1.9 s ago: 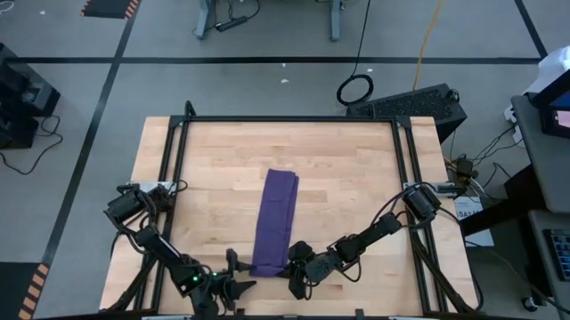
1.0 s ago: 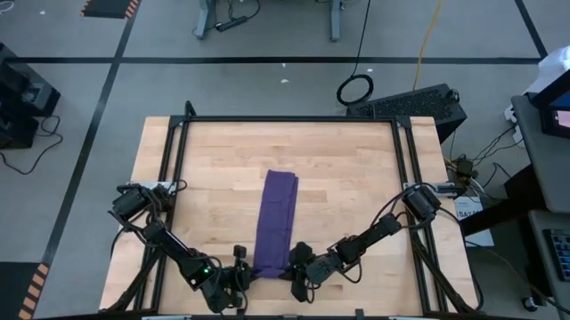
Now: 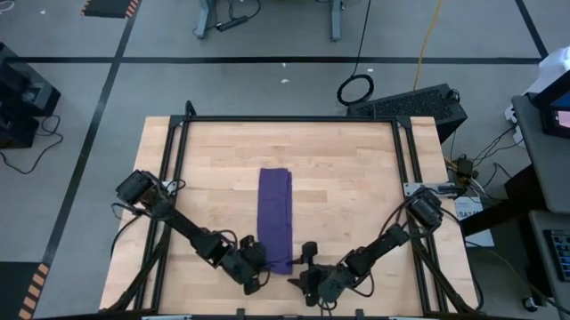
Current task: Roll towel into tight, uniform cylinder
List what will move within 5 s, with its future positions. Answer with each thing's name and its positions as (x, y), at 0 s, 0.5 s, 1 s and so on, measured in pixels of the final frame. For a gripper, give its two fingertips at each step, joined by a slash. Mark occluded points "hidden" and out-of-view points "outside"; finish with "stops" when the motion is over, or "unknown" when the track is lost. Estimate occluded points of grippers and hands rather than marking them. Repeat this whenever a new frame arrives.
purple towel: (275, 220) (275, 220) (277, 220) (278, 221) (280, 221) (282, 221) (285, 221) (289, 220) (292, 217) (296, 216) (299, 217)
robot's left gripper: (267, 269)/(267, 269) (267, 268)/(267, 269) (258, 259)/(260, 271) (262, 271)/(260, 290) (262, 264)/(260, 279) (262, 259)/(261, 273) (262, 265)/(262, 267) (271, 265)/(271, 266) (276, 260)/(276, 261) (278, 255)/(278, 258) (275, 250)/(274, 264)
robot's right gripper: (288, 280)/(287, 264) (285, 275)/(285, 261) (288, 266)/(288, 264) (285, 270)/(285, 269) (284, 273)/(284, 272) (284, 274)/(284, 273) (288, 281)/(289, 273) (296, 282)/(297, 267) (294, 273)/(295, 259) (293, 263)/(296, 253) (295, 260)/(296, 258)

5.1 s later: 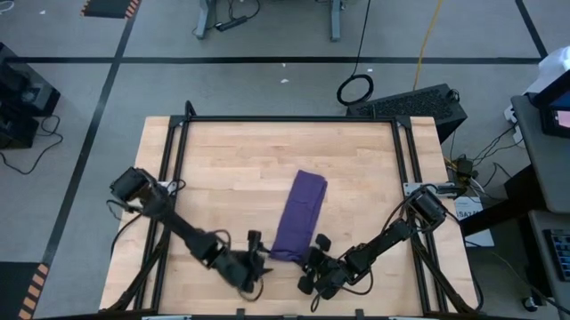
robot's left gripper: (275, 254)/(273, 269) (276, 253)/(274, 266) (276, 258)/(273, 268) (279, 253)/(275, 264) (279, 254)/(277, 260) (281, 255)/(281, 257) (281, 243)/(281, 245) (281, 250)/(281, 252) (281, 248)/(281, 250) (269, 244)/(268, 254) (276, 247)/(273, 258)
robot's right gripper: (295, 260)/(296, 258) (295, 264)/(295, 262) (294, 265)/(295, 263) (294, 264)/(295, 263) (294, 272)/(295, 266) (302, 287)/(304, 269) (293, 262)/(296, 248) (293, 262)/(296, 248) (294, 257)/(298, 246) (296, 251)/(297, 250) (294, 256)/(296, 255)

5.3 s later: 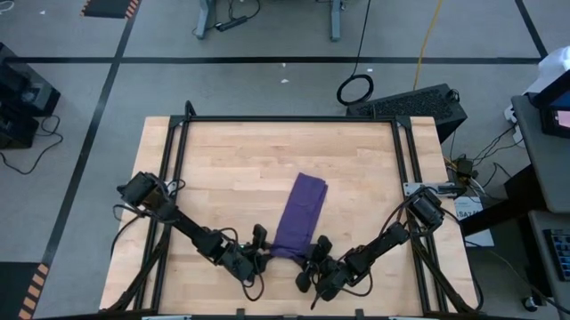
purple towel: (299, 218) (301, 220) (302, 220) (301, 218) (300, 222) (299, 225) (299, 227) stops
robot's left gripper: (277, 248)/(275, 256) (276, 253)/(276, 254) (278, 249)/(278, 250) (277, 250)/(277, 251) (274, 250)/(271, 257) (270, 245)/(266, 259) (272, 256)/(267, 269) (277, 251)/(272, 263) (277, 253)/(276, 254) (275, 255)/(274, 255) (274, 260)/(273, 260)
robot's right gripper: (294, 258)/(295, 257) (296, 275)/(297, 264) (296, 276)/(298, 264) (294, 259)/(297, 252) (294, 263)/(295, 261) (293, 265)/(293, 265) (292, 269)/(292, 268) (291, 269)/(292, 269) (291, 270)/(295, 265) (300, 283)/(302, 269) (323, 299)/(322, 288)

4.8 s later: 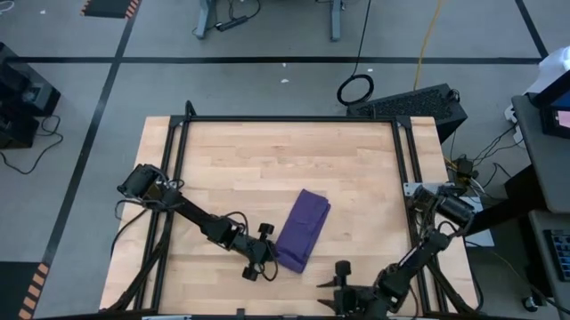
purple towel: (302, 230) (302, 230) (302, 230) (302, 230) (301, 230) (305, 232) (307, 233) (307, 233) (307, 233) (276, 217) (271, 216)
robot's left gripper: (274, 258)/(274, 259) (274, 259)/(274, 259) (273, 259)/(273, 260) (274, 258)/(273, 260) (275, 257)/(275, 259) (275, 257)/(270, 270) (280, 257)/(274, 272) (282, 254)/(276, 263) (279, 255)/(278, 256) (255, 243)/(255, 244) (261, 251)/(261, 252)
robot's right gripper: (316, 299)/(316, 286) (321, 292)/(321, 281) (298, 281)/(297, 266) (293, 276)/(293, 263) (295, 270)/(296, 260) (296, 267)/(297, 264) (295, 265)/(297, 263) (295, 265)/(296, 263) (294, 267)/(295, 264) (291, 267)/(293, 254) (282, 260)/(284, 246)

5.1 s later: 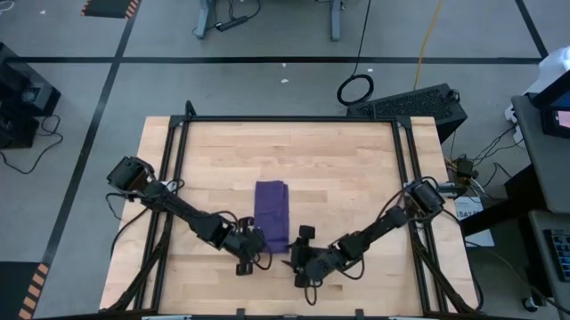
robot's left gripper: (260, 250)/(260, 251) (259, 250)/(259, 251) (259, 248)/(259, 249) (254, 241)/(254, 255) (261, 248)/(259, 261) (262, 248)/(262, 249) (260, 254)/(260, 255) (262, 251)/(262, 252) (263, 250)/(263, 251) (265, 246)/(265, 249) (263, 241)/(263, 248)
robot's right gripper: (281, 260)/(283, 248) (279, 256)/(279, 244) (280, 249)/(280, 243) (283, 251)/(283, 250) (283, 253)/(283, 252) (283, 256)/(283, 254) (293, 265)/(292, 250) (286, 268)/(285, 255) (283, 261)/(282, 249) (284, 253)/(285, 246) (288, 253)/(289, 247)

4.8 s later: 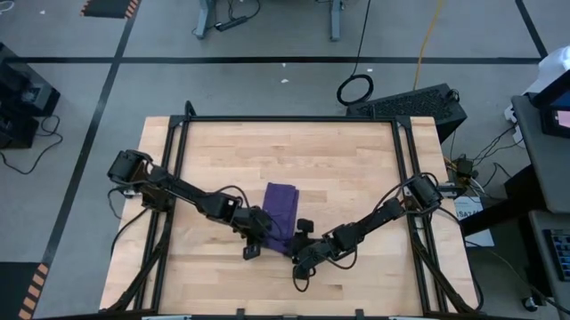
robot's left gripper: (267, 241)/(267, 246) (267, 245)/(265, 256) (267, 242)/(263, 258) (267, 239)/(264, 249) (266, 247)/(265, 249) (264, 251)/(264, 252) (266, 252)/(265, 253) (269, 247)/(267, 256) (260, 230)/(259, 243) (262, 247)/(259, 260) (263, 243)/(261, 253)

